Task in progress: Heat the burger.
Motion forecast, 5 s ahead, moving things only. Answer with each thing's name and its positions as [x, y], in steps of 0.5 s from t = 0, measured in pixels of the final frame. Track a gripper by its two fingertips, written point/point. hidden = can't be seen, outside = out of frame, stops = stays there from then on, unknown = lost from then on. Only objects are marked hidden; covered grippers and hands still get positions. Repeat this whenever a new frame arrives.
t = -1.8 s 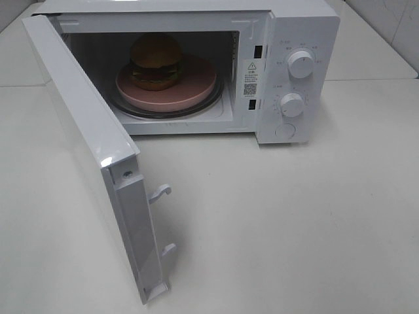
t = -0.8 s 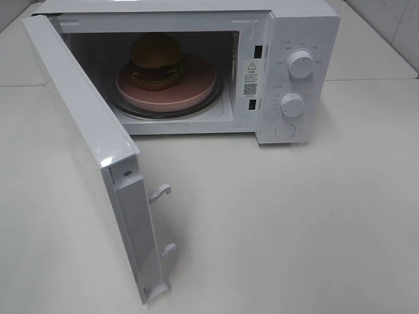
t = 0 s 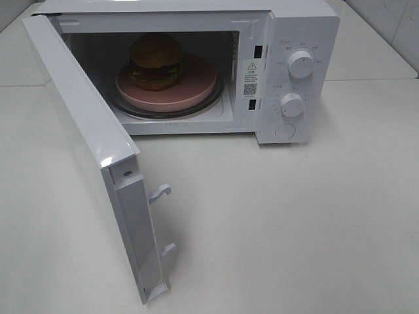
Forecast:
white microwave door: [90, 144] [90, 144] [90, 144] [90, 144] [90, 144] [90, 144] [90, 144] [94, 143] [126, 128] [147, 106] [157, 91]
left gripper: outside outside outside outside outside outside [25, 105]/[24, 140] [53, 108]/[54, 142] [87, 108]/[91, 141] [126, 93]/[133, 121] [168, 81]/[181, 105]

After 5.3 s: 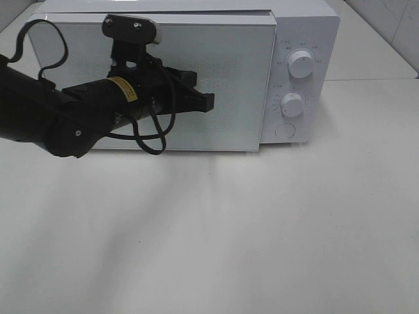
left gripper: [196, 78]/[213, 101] [225, 83]/[246, 106] [239, 86]/[260, 107] [214, 115]/[248, 138] [137, 182]/[198, 212] [71, 178]/[140, 196] outside outside outside outside outside

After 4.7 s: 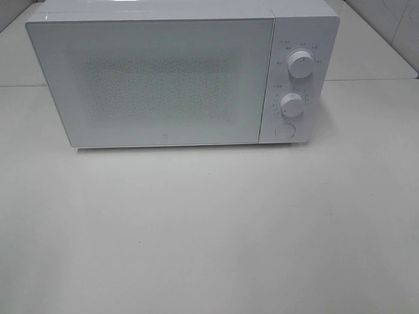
right gripper: outside outside outside outside outside outside outside outside [390, 75]/[418, 73] [368, 78]/[412, 78] [335, 89]/[390, 93]

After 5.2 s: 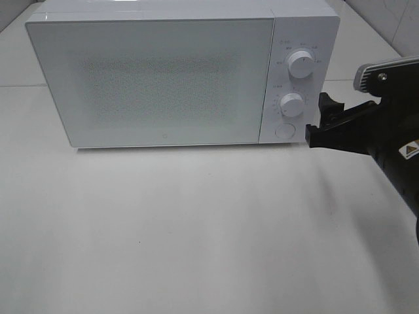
right gripper: [322, 96]/[378, 101] [303, 120]/[363, 123] [301, 110]/[359, 113] [288, 101]/[342, 103] [275, 96]/[325, 98] [272, 95]/[319, 97] [267, 96]/[315, 98] [263, 98]/[311, 100] [265, 101]/[307, 102] [280, 100]/[303, 104] [282, 97]/[300, 109]

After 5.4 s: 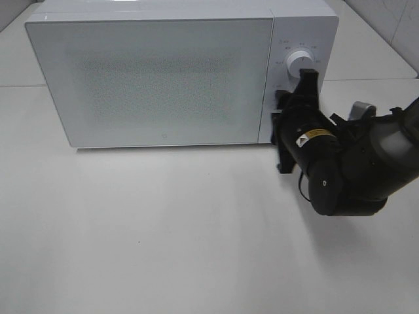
right gripper: [284, 94]/[298, 114] [287, 94]/[295, 115] [272, 85]/[295, 122] [265, 86]/[283, 127] [264, 83]/[280, 126] [274, 79]/[292, 107] [282, 103]/[304, 74] [295, 128]/[307, 91] [321, 157]/[338, 118] [378, 169]/[403, 128] outside

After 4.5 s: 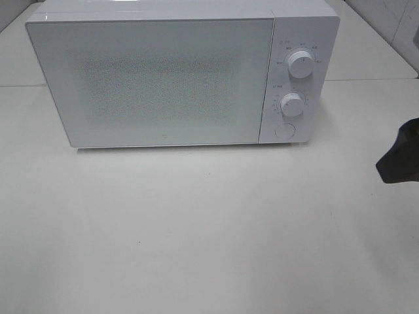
right gripper: [378, 169]/[403, 128] outside outside outside outside outside outside outside outside [405, 90]/[418, 75] [343, 107]/[370, 94]

